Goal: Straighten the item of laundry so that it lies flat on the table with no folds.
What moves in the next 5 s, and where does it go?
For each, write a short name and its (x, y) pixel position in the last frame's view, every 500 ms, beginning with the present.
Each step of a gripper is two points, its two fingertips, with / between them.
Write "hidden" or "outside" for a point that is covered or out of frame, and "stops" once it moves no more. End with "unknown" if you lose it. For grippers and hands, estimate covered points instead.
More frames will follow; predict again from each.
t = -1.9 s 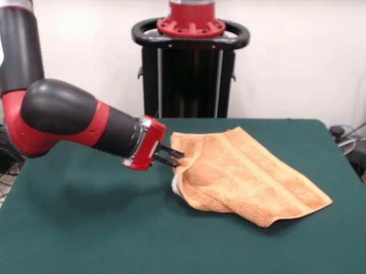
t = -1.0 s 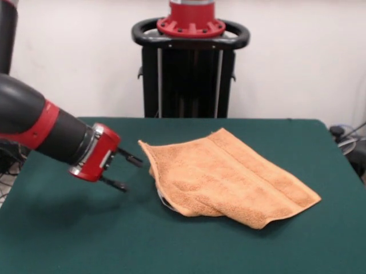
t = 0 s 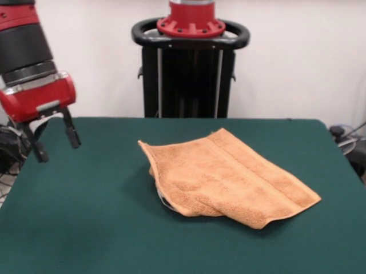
gripper: (76, 146)/(54, 156) (145, 133)/(125, 141) (222, 131)/(204, 138) (212, 155)/(194, 158) (178, 158)/(160, 160) (180, 162)/(162, 165) (194, 161)/(177, 164) (201, 147)/(186, 150) (209, 147)/(195, 151) (215, 156)/(201, 159) (209, 159)/(194, 162)

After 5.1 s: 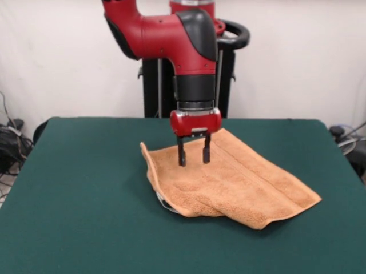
gripper: (206, 161)/(191, 163) (192, 174)/(175, 176) (186, 178)/(169, 180) (155, 148)/(138, 149) (137, 140)/(119, 140) (154, 136)/(137, 136) (180, 127)/(162, 127) (190, 150)/(171, 148) (186, 168)/(168, 166) (174, 177)/(157, 176) (175, 177)/(158, 177)

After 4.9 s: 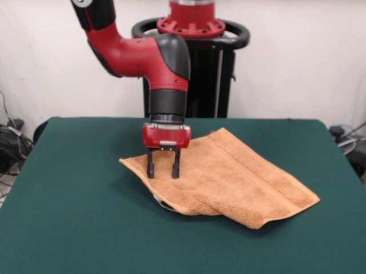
orange towel: (221, 179) (213, 177) (183, 174) (158, 172) stops
gripper: (175, 177)/(158, 177) (166, 175)/(149, 173) (119, 165)/(103, 161) (92, 167)/(75, 163) (109, 131)/(92, 129) (156, 107)/(139, 108) (184, 142)/(168, 142) (208, 149)/(193, 150) (213, 150)/(199, 150) (209, 146)/(196, 146) (197, 136)/(184, 133)

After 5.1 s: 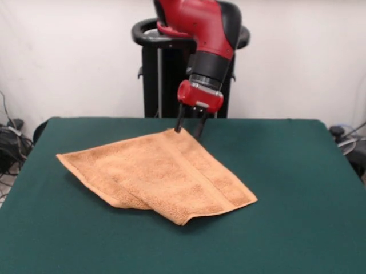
orange towel: (159, 174) (159, 174) (159, 174) (161, 172) (163, 172) (173, 172) (212, 160) (247, 150) (253, 150) (256, 150) (264, 150)
gripper: (196, 136)/(183, 132) (189, 138)/(176, 134) (187, 145)/(173, 144) (186, 145)/(186, 145) (190, 146)/(190, 146) (202, 146)/(202, 146) (252, 138)/(252, 138) (287, 126)/(287, 126) (295, 131)/(295, 131) (297, 131)/(297, 131) (306, 132)/(306, 132)

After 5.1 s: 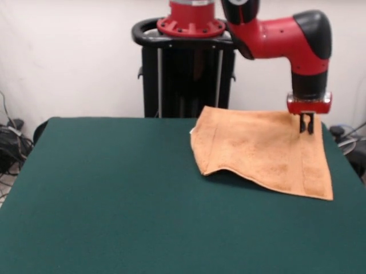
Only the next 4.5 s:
orange towel: (266, 150) (272, 149) (276, 150) (276, 150) (276, 150) (276, 150) (276, 150) (276, 150) (274, 150) (272, 151)
gripper: (310, 132)/(310, 132) (318, 131)/(318, 131) (325, 132)/(323, 132) (320, 122)/(305, 119) (295, 108)/(280, 104) (245, 143)/(230, 138) (233, 147)/(217, 142) (235, 142)/(220, 138) (225, 152)/(209, 149) (223, 152)/(207, 151)

